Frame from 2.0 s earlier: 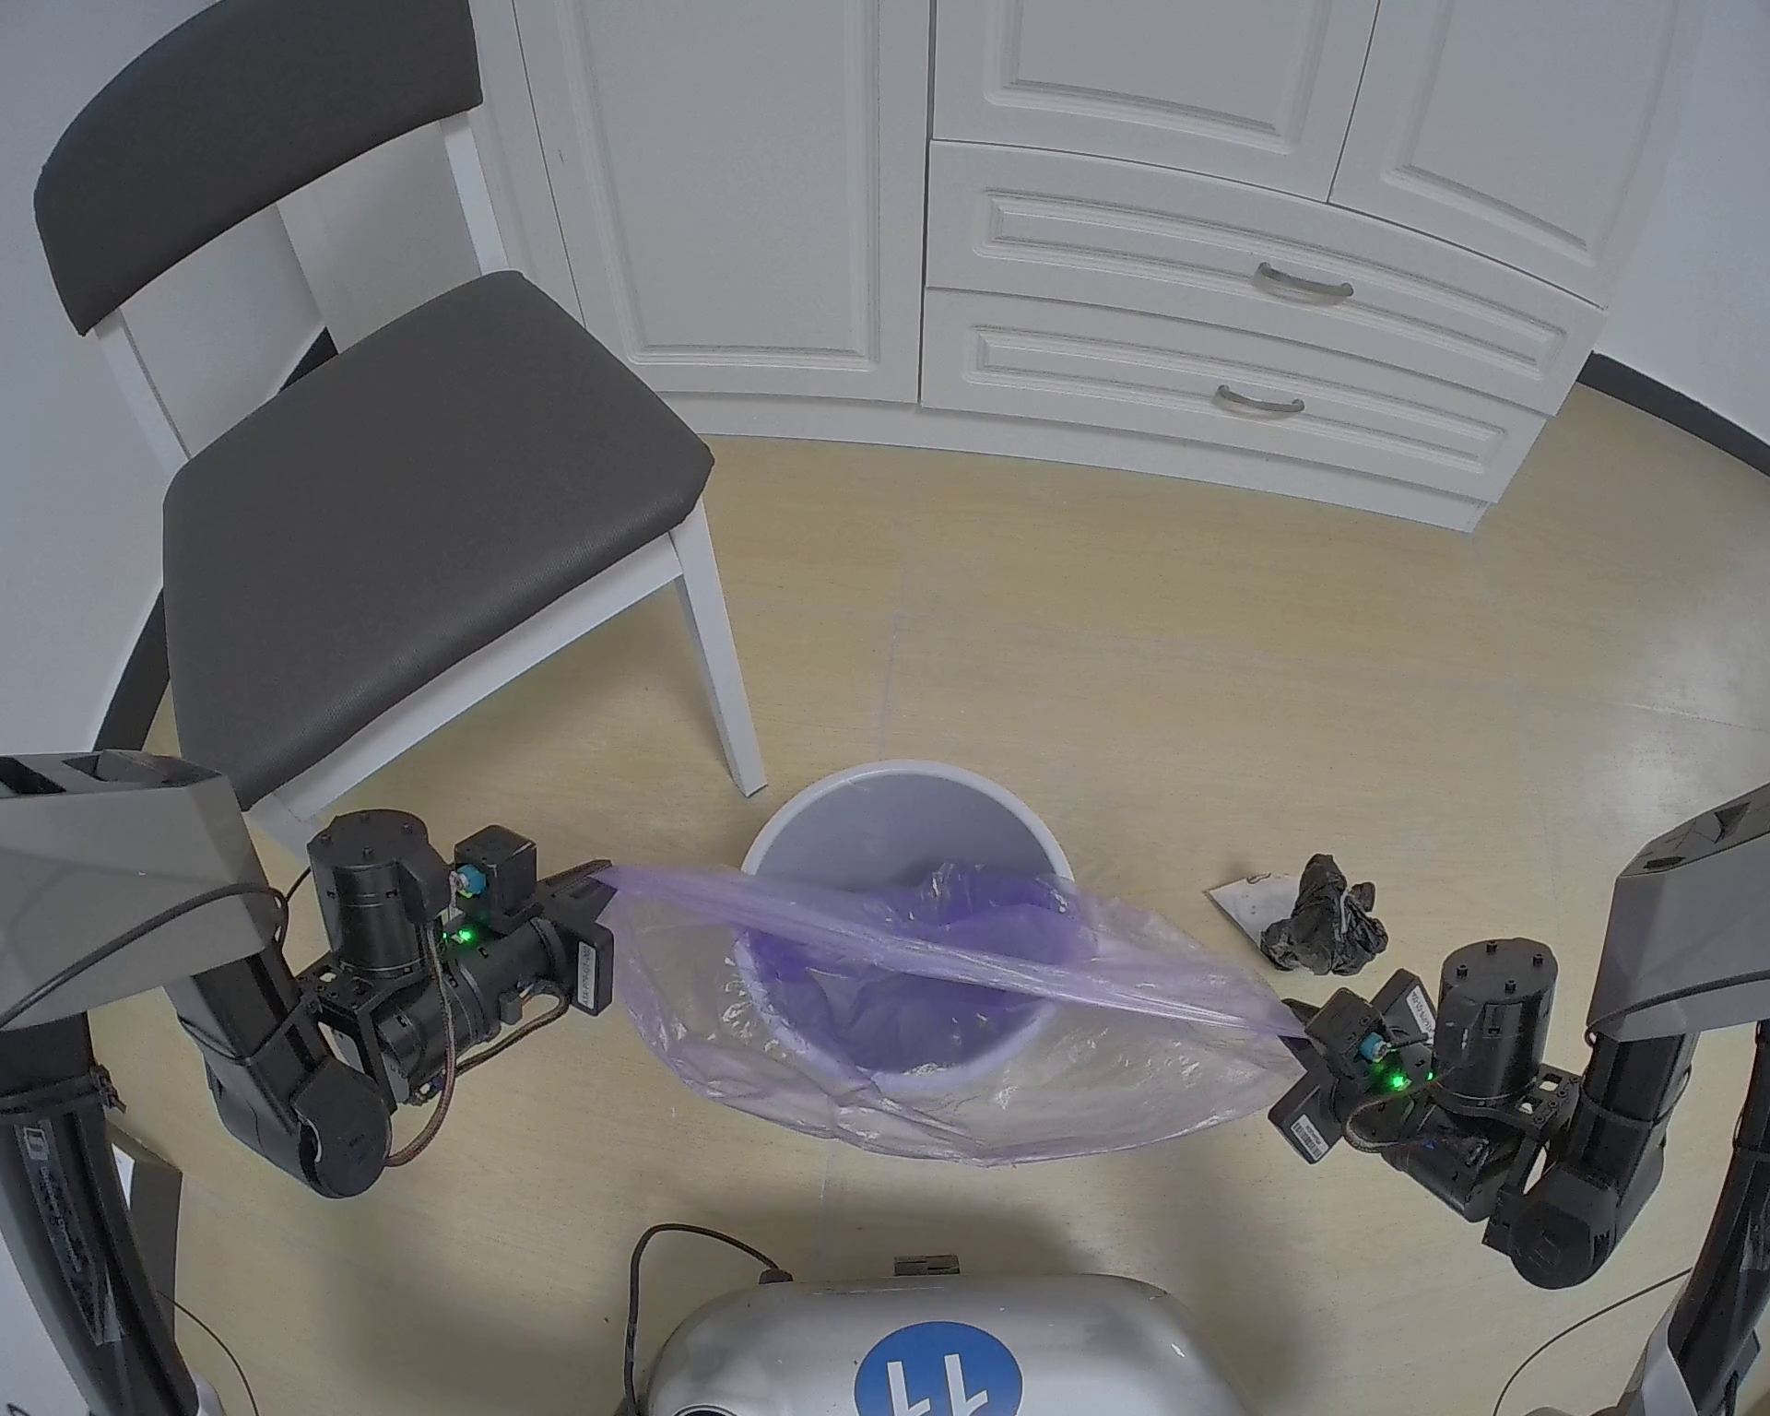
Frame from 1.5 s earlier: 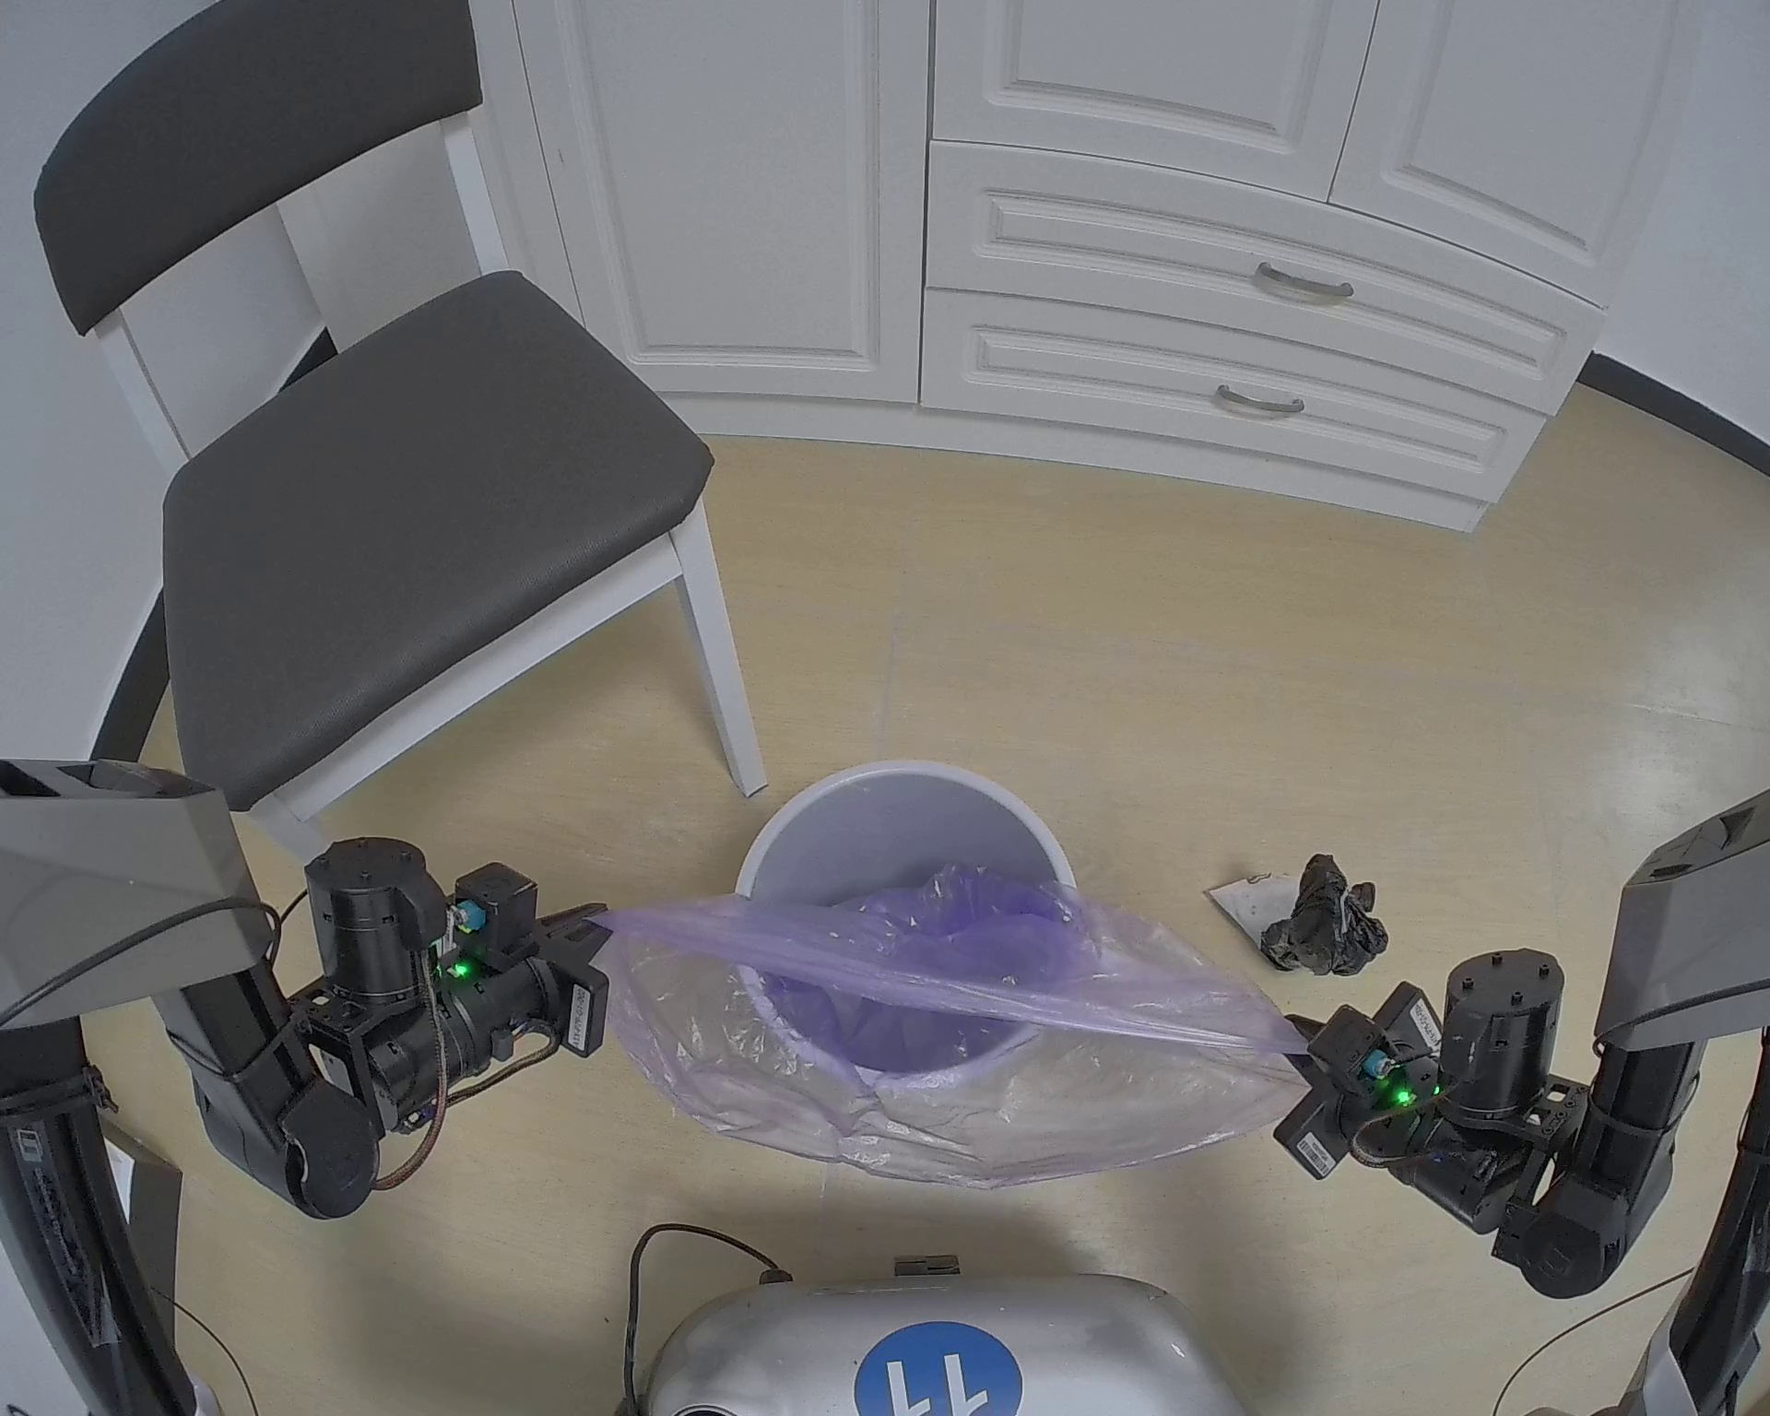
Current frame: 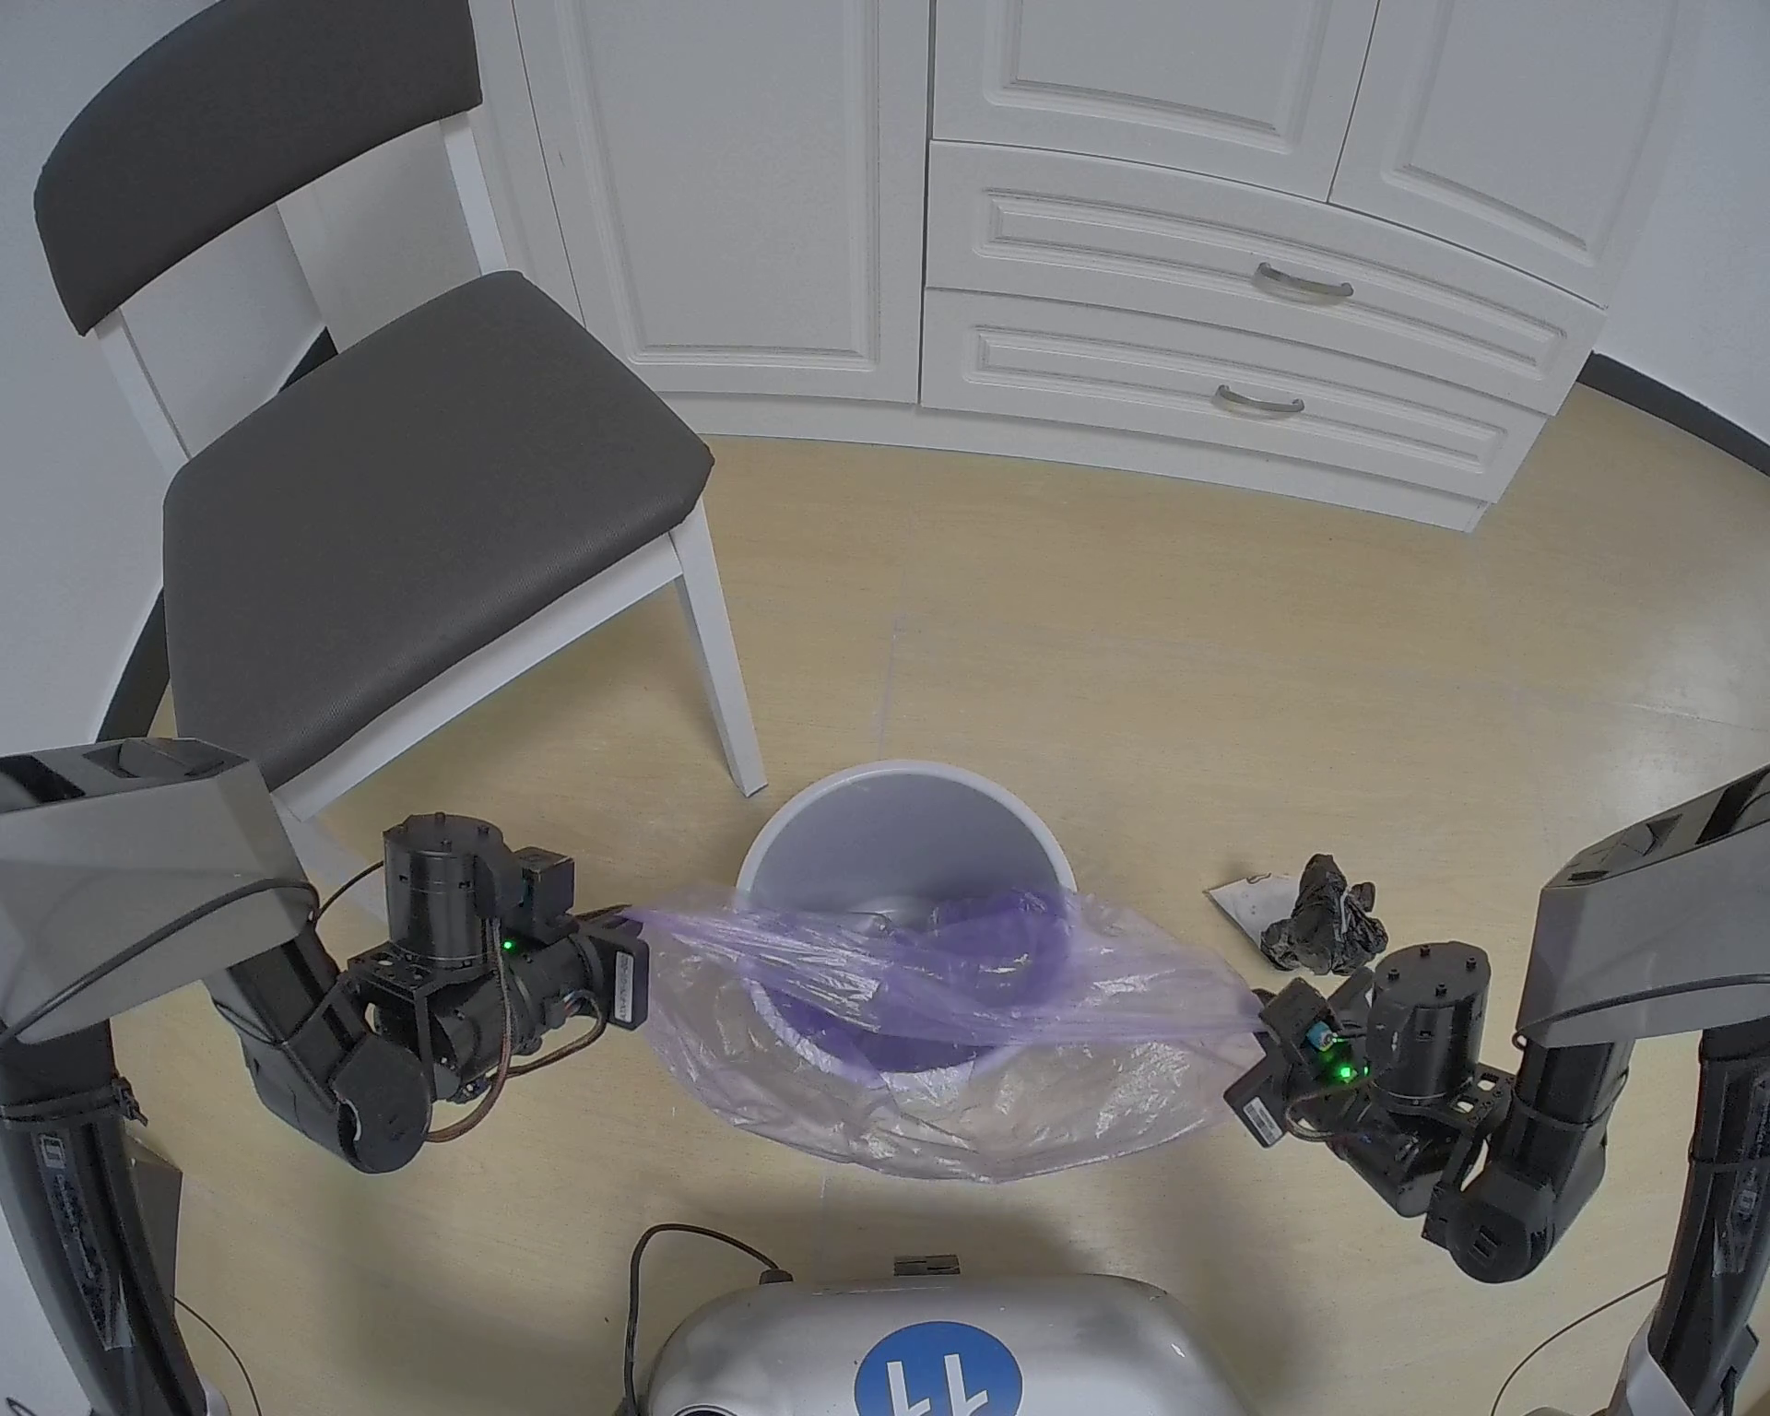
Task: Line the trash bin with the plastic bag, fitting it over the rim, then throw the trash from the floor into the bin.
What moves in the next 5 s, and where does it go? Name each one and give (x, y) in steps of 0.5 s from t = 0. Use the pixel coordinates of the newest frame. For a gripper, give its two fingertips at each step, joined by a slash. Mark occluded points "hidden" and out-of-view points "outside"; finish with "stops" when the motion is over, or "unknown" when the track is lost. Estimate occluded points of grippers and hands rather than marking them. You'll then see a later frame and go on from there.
purple plastic bag: (935, 1029) (928, 987) (929, 996) (933, 999) (933, 1009) (931, 1028) (934, 1047) stops
robot's left gripper: (629, 916)/(636, 918) (624, 857)/(631, 858) (602, 891)/(609, 893) (613, 908)/(620, 910) (614, 900)/(621, 902) (623, 905)/(630, 907) (625, 908)/(632, 910) (623, 912)/(630, 914) (623, 912)/(630, 914) (620, 911)/(632, 914) (583, 911)/(706, 961)
robot's right gripper: (1251, 1010)/(1256, 1005) (1237, 948)/(1243, 944) (1264, 982)/(1270, 978) (1261, 992)/(1267, 988) (1249, 995)/(1269, 978) (1167, 1060)/(1261, 958) (1237, 1100)/(1278, 991) (1259, 1092)/(1297, 992) (1304, 1035)/(1334, 947) (1222, 884)/(1323, 830) (1051, 886)/(1197, 818)

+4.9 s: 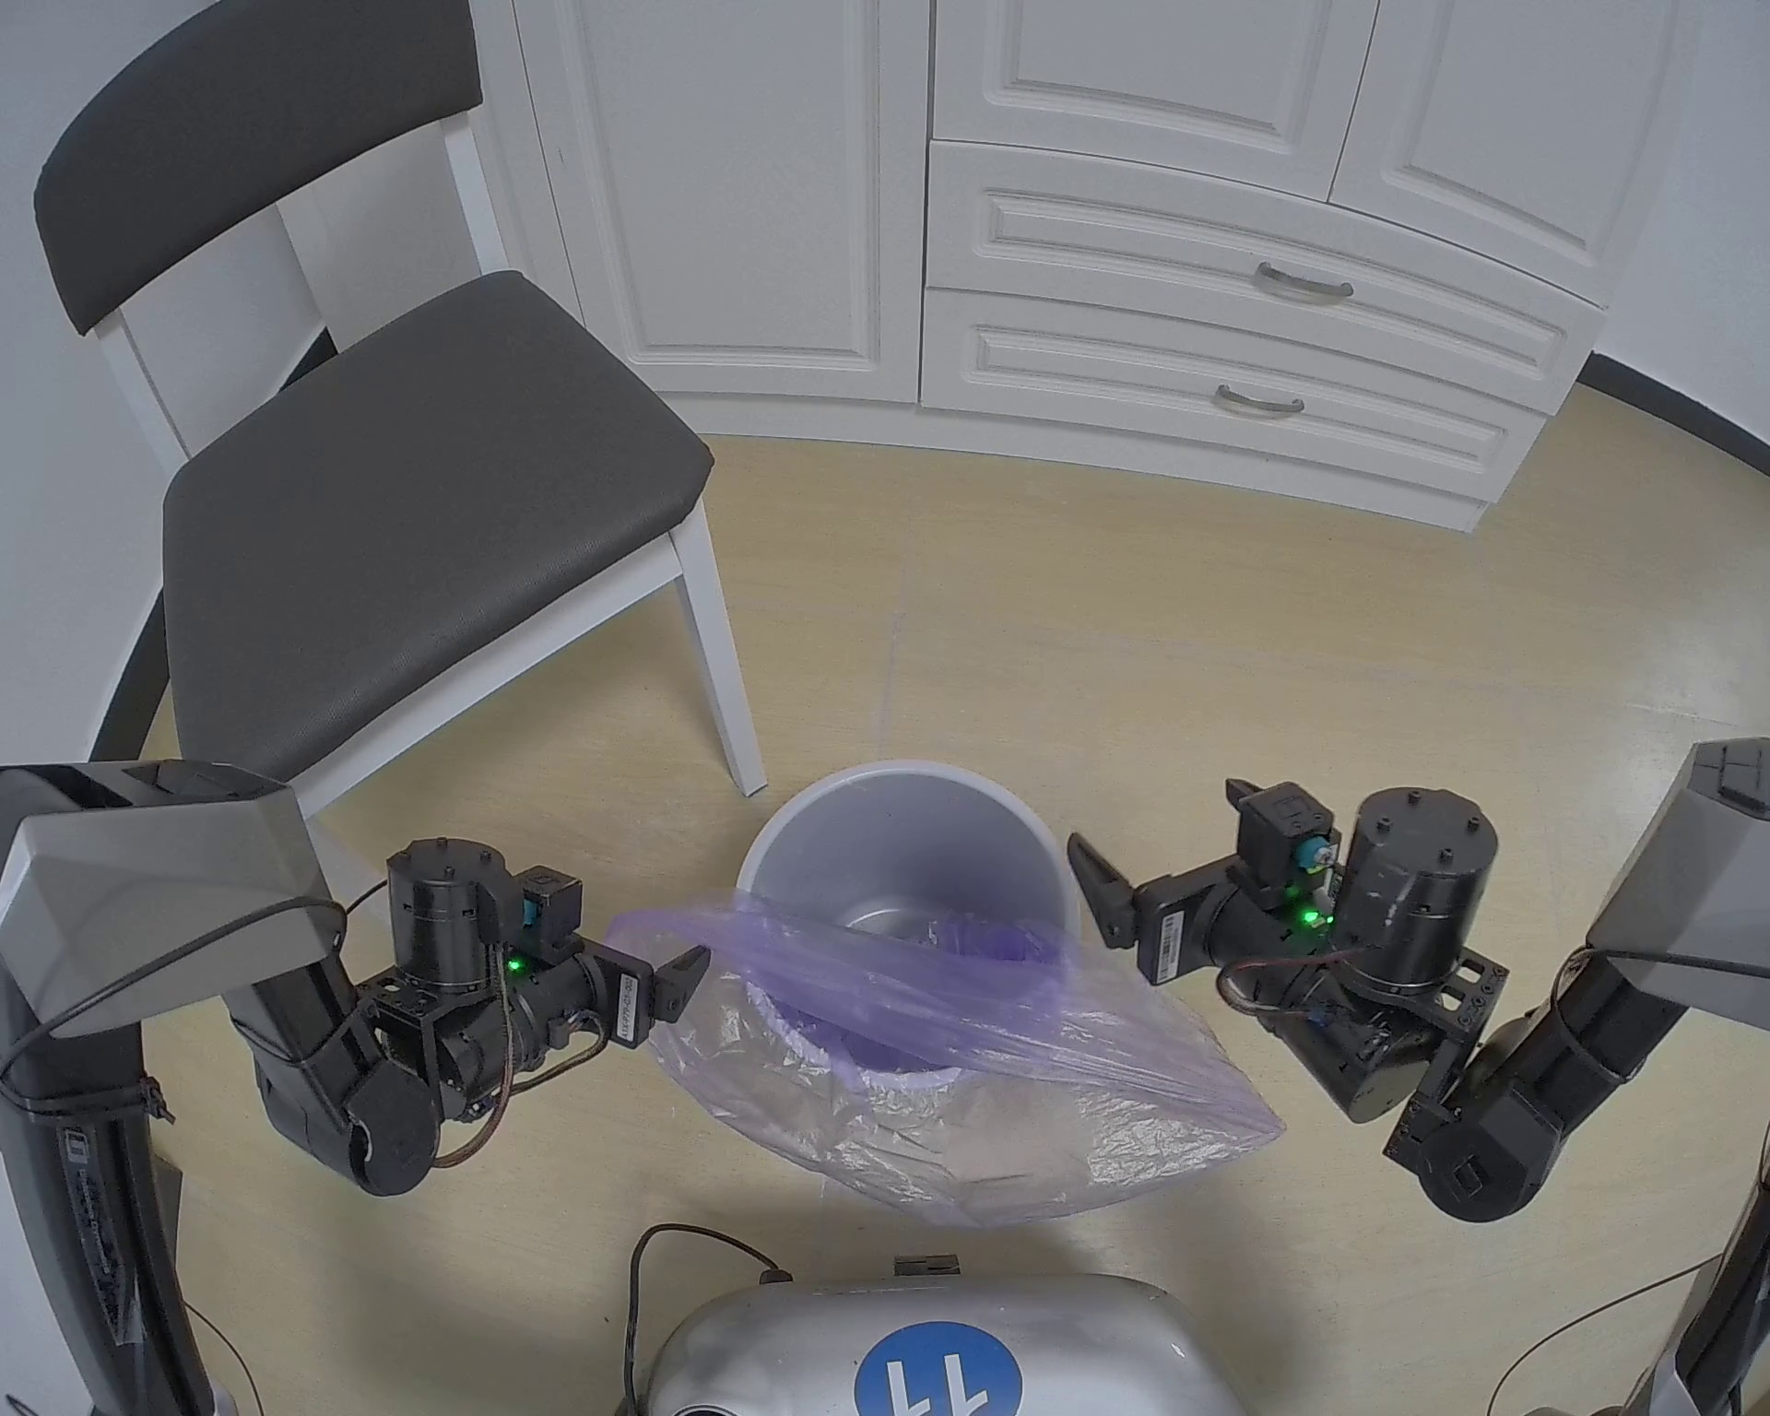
purple plastic bag: (932, 1056) (931, 1056) (929, 1056) (928, 1061) (923, 1060) (911, 1018) (907, 949) (913, 918) (917, 906) (910, 926) (914, 935)
robot's left gripper: (576, 906)/(700, 951) (567, 872)/(687, 939) (425, 656)/(562, 681) (382, 596)/(519, 610) (383, 601)/(521, 620) (382, 606)/(520, 626) (394, 623)/(534, 653) (407, 638)/(547, 671) (407, 640)/(547, 672) (406, 644)/(546, 676) (428, 667)/(568, 706)
robot's right gripper: (1080, 844)/(1228, 792) (981, 972)/(1096, 826) (903, 1013)/(997, 864) (896, 1074)/(975, 930) (898, 1044)/(976, 912) (937, 903)/(942, 897) (948, 775)/(954, 770) (971, 706)/(977, 702) (982, 687)/(988, 684) (927, 764)/(1036, 690) (951, 782)/(1086, 715)

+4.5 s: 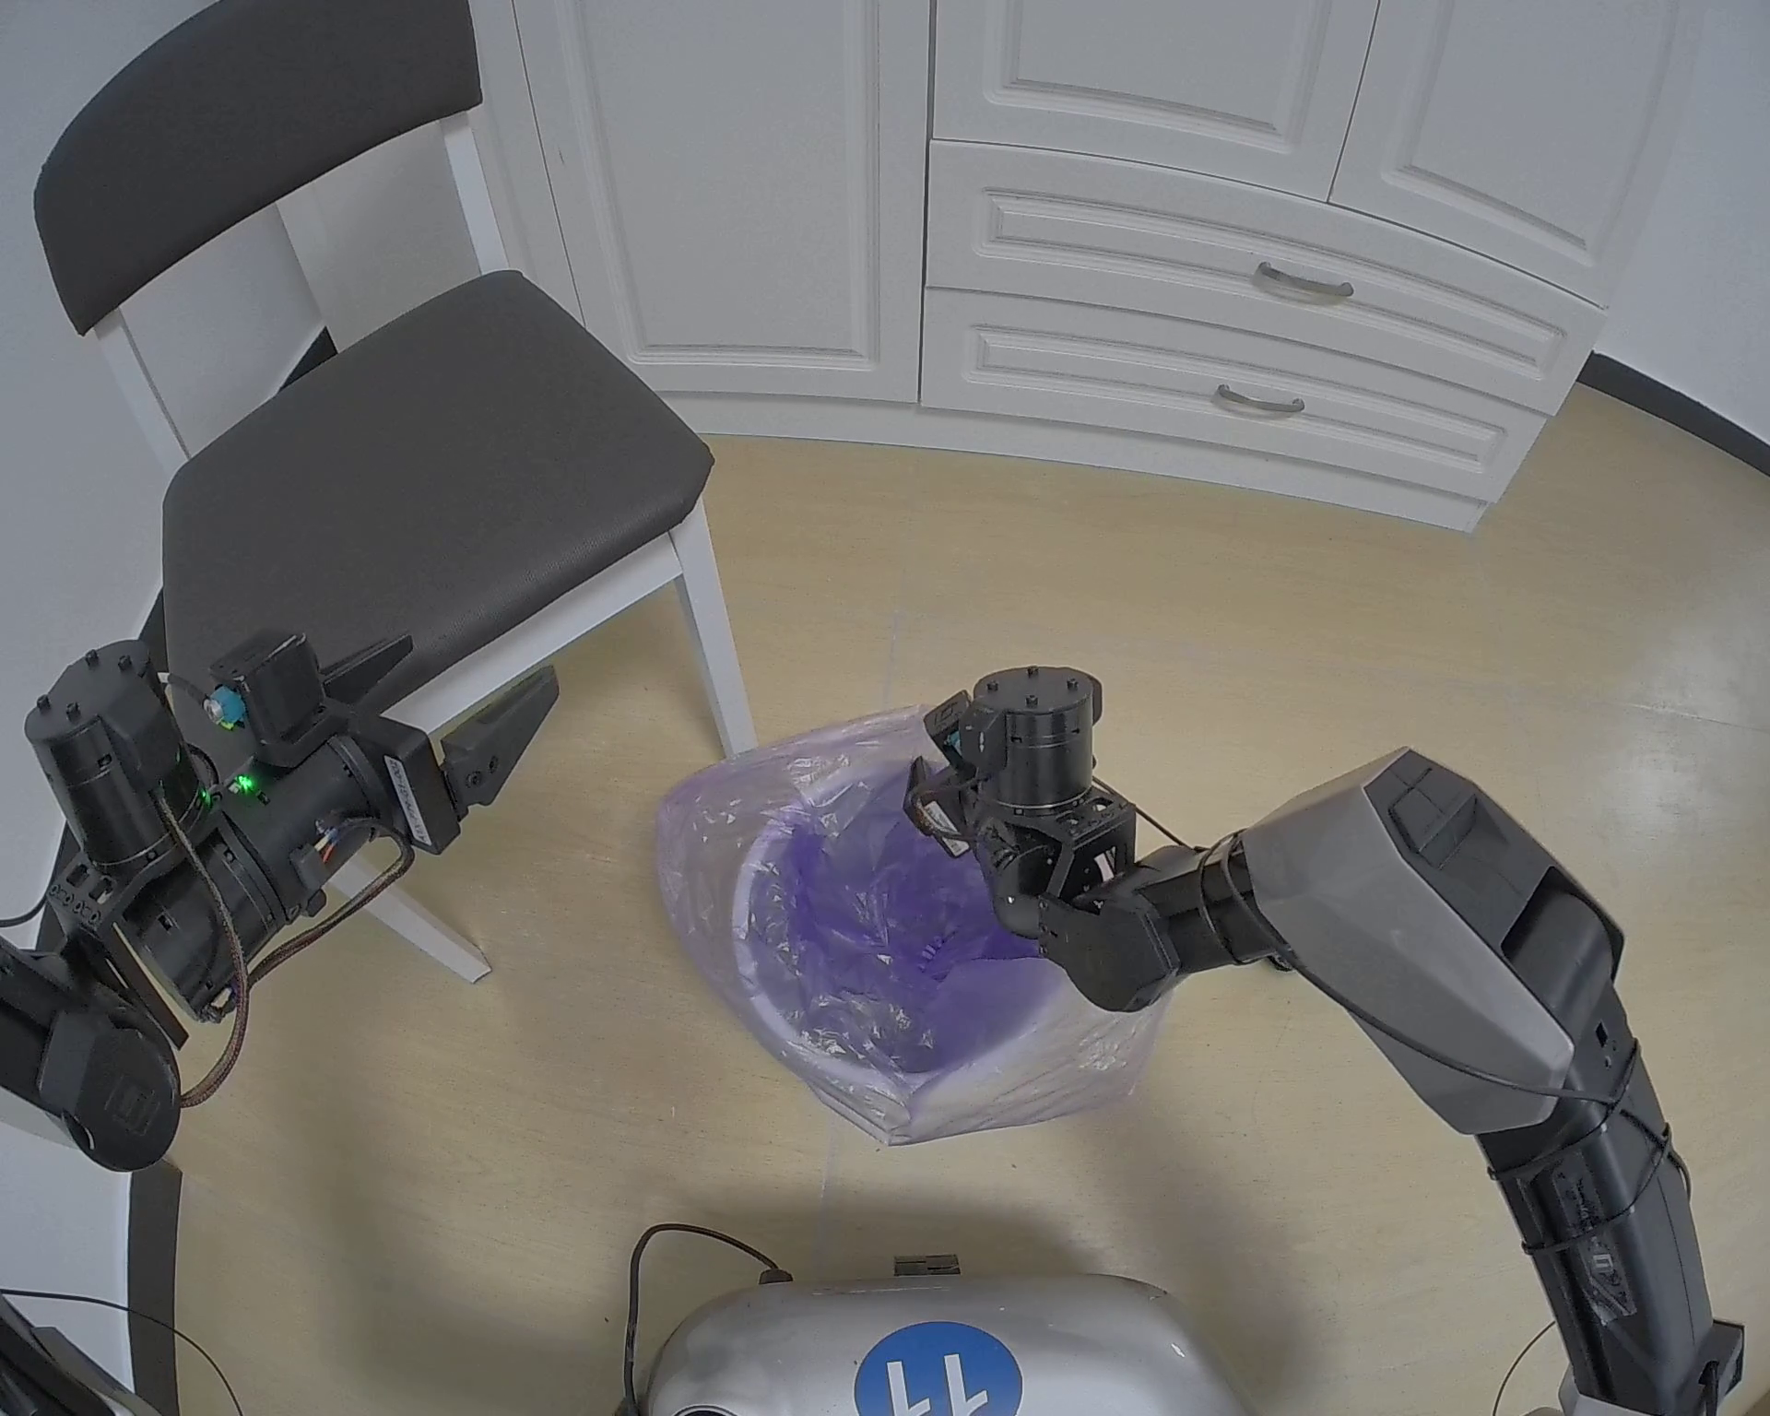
robot's left gripper: (406, 644)/(546, 676) (428, 667)/(568, 706) (488, 687)/(639, 743) (572, 803)/(714, 838) (566, 774)/(691, 793) (581, 822)/(700, 840) (581, 827)/(700, 839) (568, 804)/(687, 802) (595, 796)/(712, 784) (608, 797)/(721, 778) (593, 867)/(705, 853)
robot's right gripper: (927, 764)/(1036, 690) (951, 782)/(1086, 715) (964, 820)/(1129, 778) (1047, 853)/(1201, 827) (1093, 849)/(1232, 830) (1100, 850)/(1235, 834) (1097, 885)/(1232, 860) (1128, 835)/(1258, 823) (1114, 816)/(1238, 817) (1113, 803)/(1231, 813) (1123, 833)/(1238, 840)

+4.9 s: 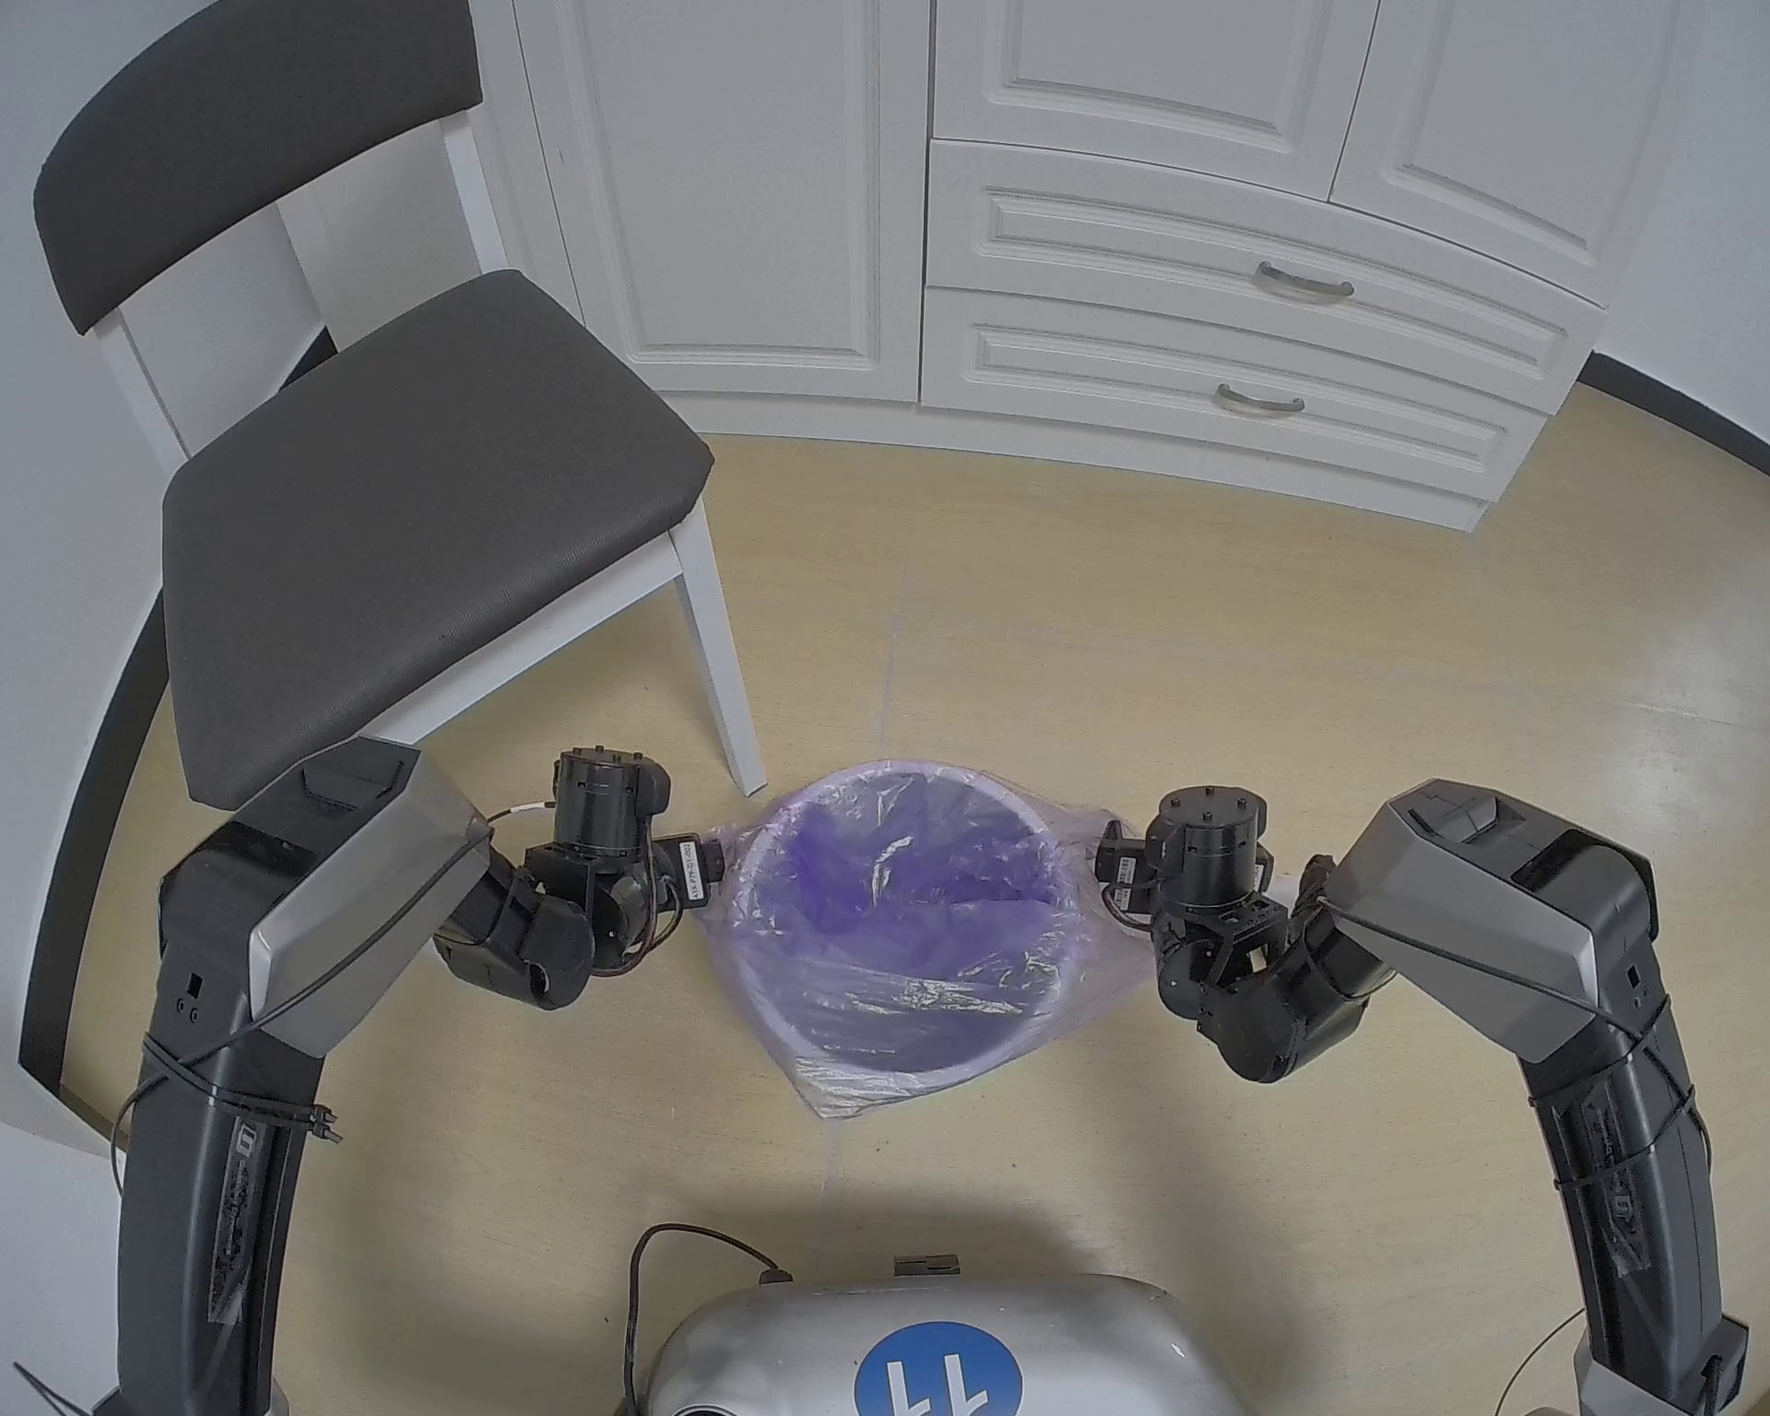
purple plastic bag: (918, 926) (918, 926) (913, 932) (912, 934) (911, 936) (910, 938) (910, 957) (911, 971) (914, 978) stops
robot's left gripper: (600, 862)/(711, 846) (566, 854)/(684, 851) (582, 871)/(711, 888) (643, 905)/(779, 935) (674, 950)/(811, 989) (637, 952)/(765, 989) (601, 947)/(724, 982) (598, 910)/(721, 941) (602, 909)/(718, 924) (620, 937)/(734, 949) (628, 952)/(740, 964)
robot's right gripper: (1120, 827)/(1236, 835) (1139, 823)/(1261, 826) (1103, 853)/(1238, 839) (1091, 964)/(1223, 922) (1063, 1009)/(1196, 950) (1054, 964)/(1192, 911) (1054, 980)/(1190, 926) (1076, 981)/(1209, 927) (1094, 983)/(1221, 935) (1081, 990)/(1201, 950) (1070, 1002)/(1184, 972)

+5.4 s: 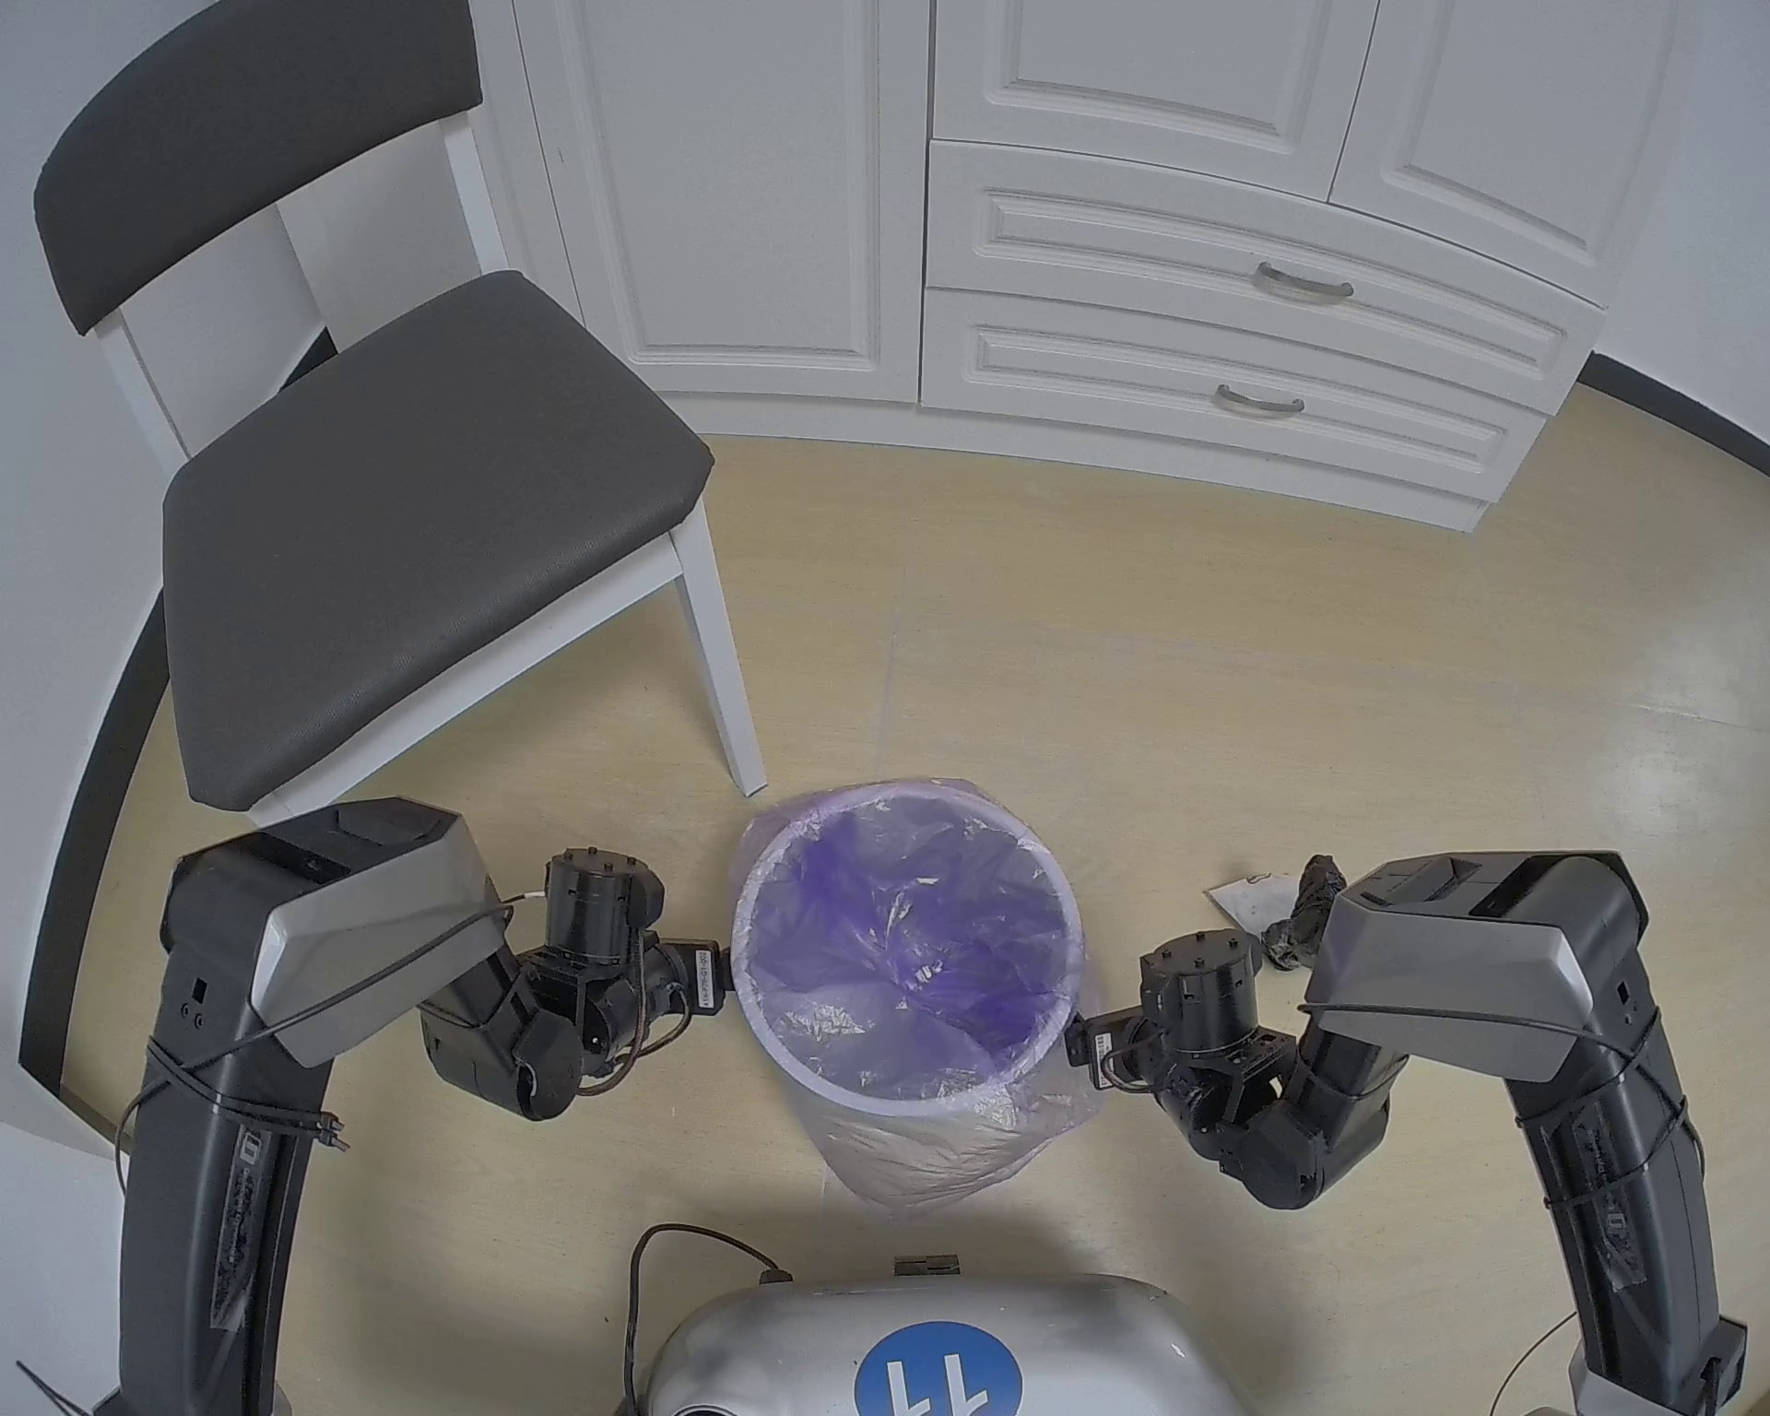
robot's left gripper: (628, 944)/(740, 949) (573, 934)/(680, 960) (610, 879)/(729, 911) (750, 849)/(787, 861) (892, 864)/(899, 867) (914, 954)/(920, 957) (879, 1017)/(885, 1021) (848, 1078)/(854, 1082) (873, 1002)/(880, 1006) (899, 1044)/(905, 1047) (876, 968)/(883, 971)
robot's right gripper: (1073, 1009)/(1187, 979) (1104, 997)/(1224, 952) (1124, 967)/(1250, 911) (1209, 896)/(1215, 893) (1331, 841)/(1337, 837) (1411, 821)/(1417, 817) (1408, 836)/(1414, 832) stops

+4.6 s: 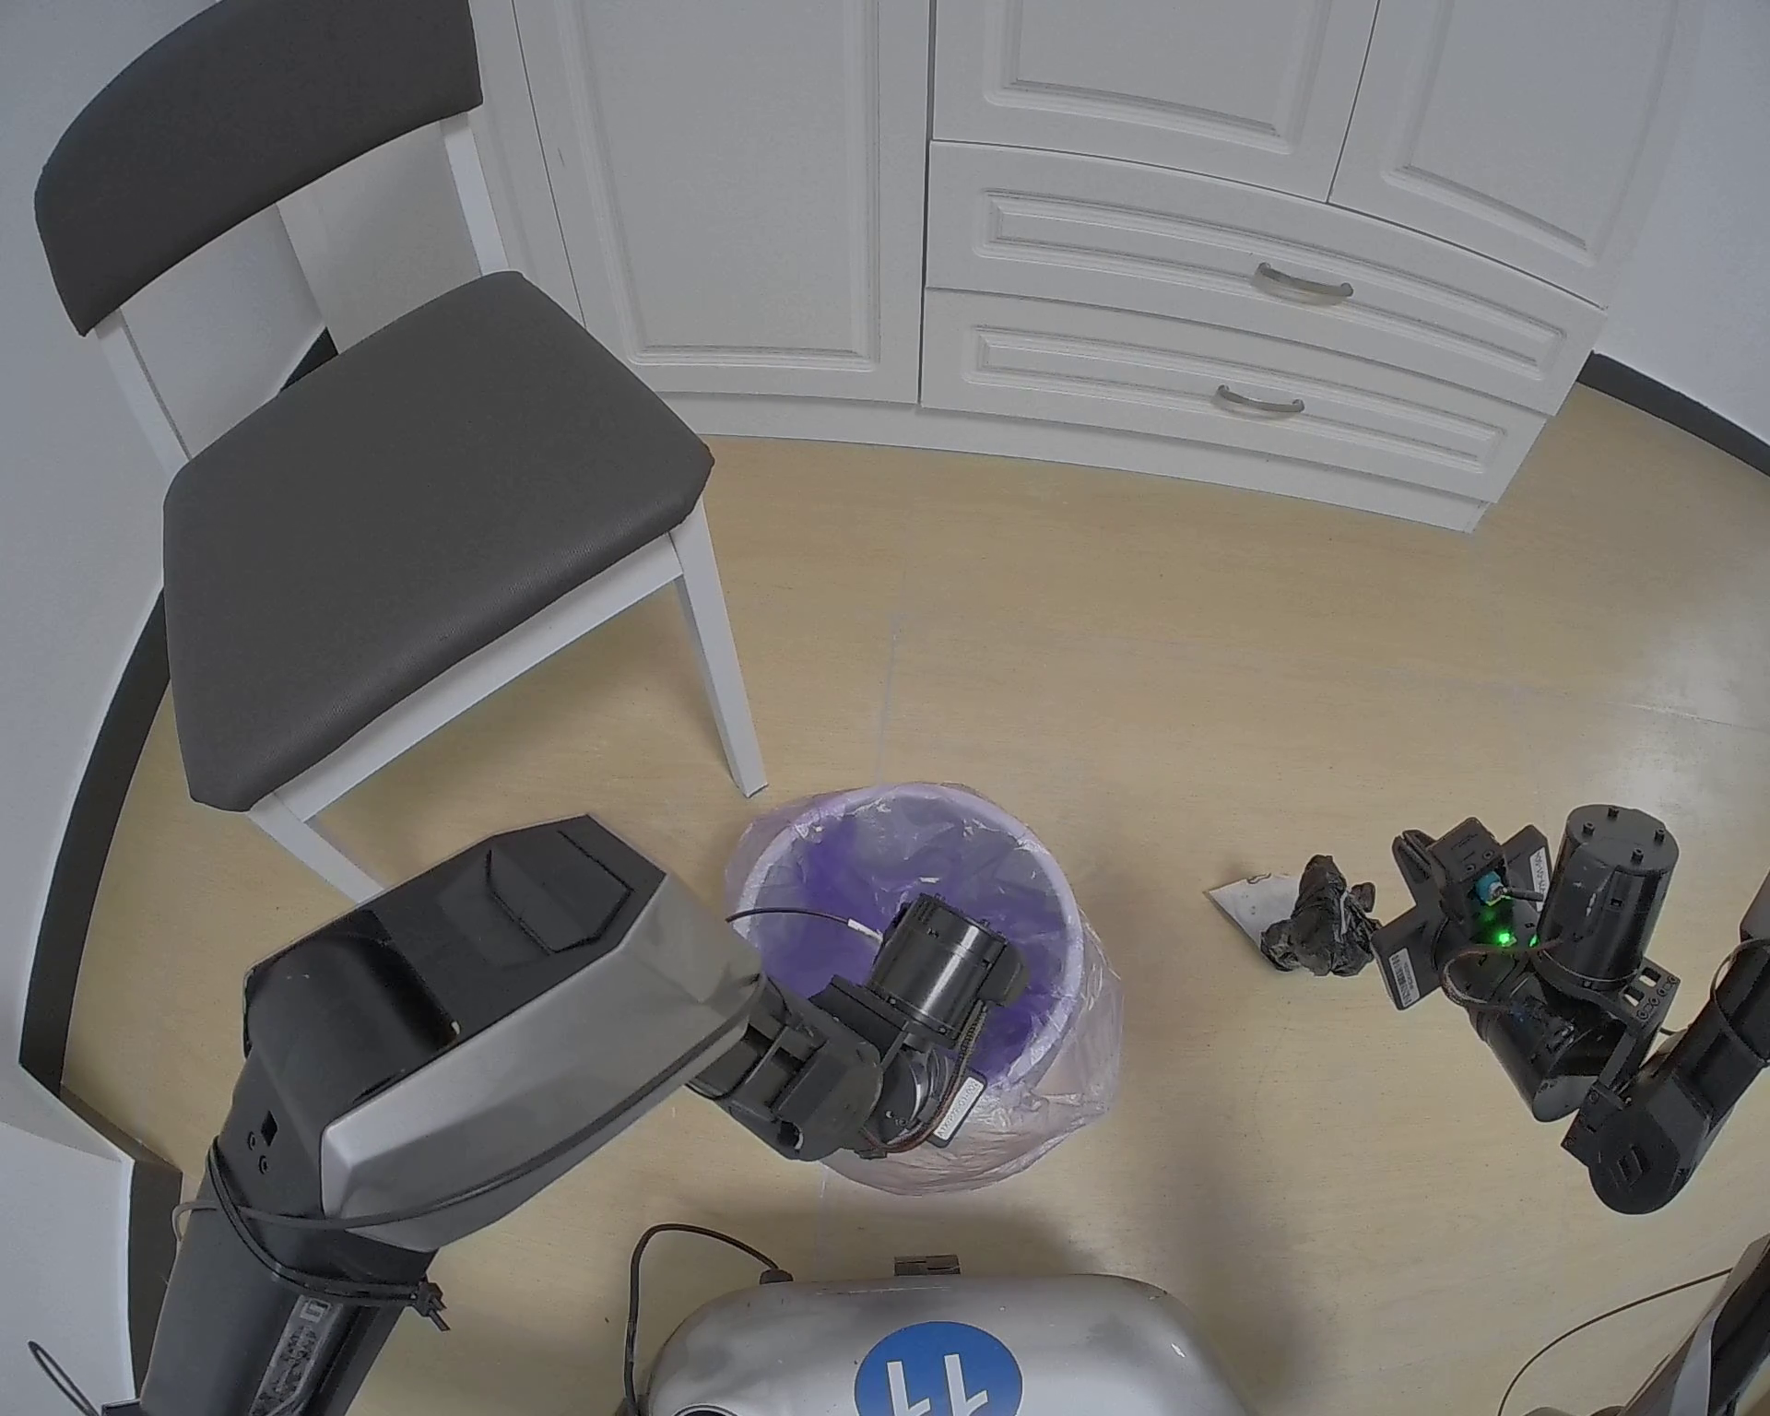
robot's left gripper: (899, 1054)/(905, 1058) (865, 930)/(871, 934) (807, 849)/(814, 852) (859, 866)/(866, 869) (877, 886)/(883, 890) (900, 851)/(907, 853) (907, 831)/(913, 833) (917, 892)/(924, 895) (992, 830)/(999, 832) (964, 910)/(970, 912) (1014, 900)/(1022, 902)

